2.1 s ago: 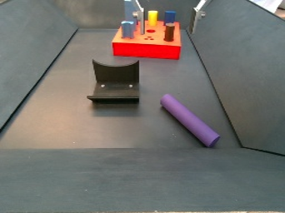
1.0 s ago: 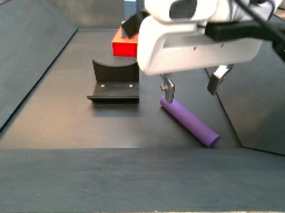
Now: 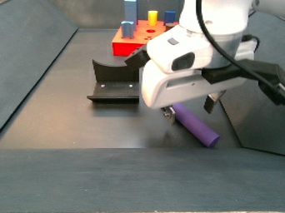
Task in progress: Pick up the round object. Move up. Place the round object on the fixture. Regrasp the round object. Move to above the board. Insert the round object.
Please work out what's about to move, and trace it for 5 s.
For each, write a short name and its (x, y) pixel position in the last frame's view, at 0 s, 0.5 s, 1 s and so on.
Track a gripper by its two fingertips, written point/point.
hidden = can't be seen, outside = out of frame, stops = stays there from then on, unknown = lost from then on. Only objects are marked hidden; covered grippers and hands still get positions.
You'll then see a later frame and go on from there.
purple cylinder: (190, 121) (190, 121) (190, 121) (191, 120) (192, 119) (193, 118) (198, 108) (203, 97) (209, 79) (216, 62) (208, 43)
gripper: (173, 122)/(205, 111) (172, 124)/(203, 114) (176, 127)/(206, 118) (185, 124)/(198, 120) (185, 123)/(198, 119) (185, 123)/(199, 119) (190, 111)/(204, 107) (191, 101)/(206, 98) (194, 89)/(210, 85) (199, 72)/(217, 69) (200, 51)/(219, 49)

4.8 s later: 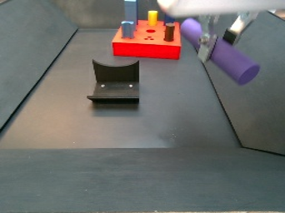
purple cylinder: (220, 51) (190, 31) (167, 19) (151, 17) (137, 17) (124, 16) (115, 18) (115, 38) (116, 59) (114, 67) (114, 67)
gripper: (203, 60)/(221, 57) (176, 36)/(195, 36) (156, 24)/(172, 24) (140, 24)/(157, 24) (127, 22)/(145, 23) (115, 20)/(133, 21) (105, 19)/(122, 20) (107, 38)/(123, 38) (107, 64)/(122, 64) (107, 72)/(121, 72) (96, 62)/(129, 62)

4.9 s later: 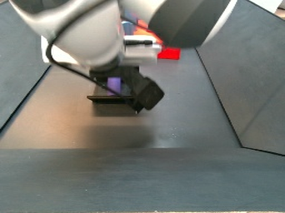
gripper: (97, 65)/(129, 65) (92, 44)/(128, 44) (88, 16)/(125, 14) outside outside outside outside outside outside (95, 17)/(131, 14) (98, 42)/(131, 40)

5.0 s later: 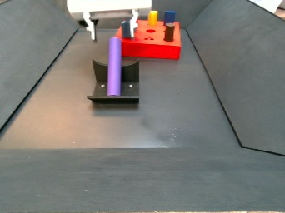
purple cylinder: (114, 67) (115, 67) (111, 46) (106, 25) (117, 14) (127, 3) hidden hidden hidden (145, 2) (147, 5)
gripper: (98, 42)/(131, 40) (109, 55)/(123, 54) (104, 37)/(120, 36) (97, 8)/(115, 8) outside outside outside outside outside outside outside

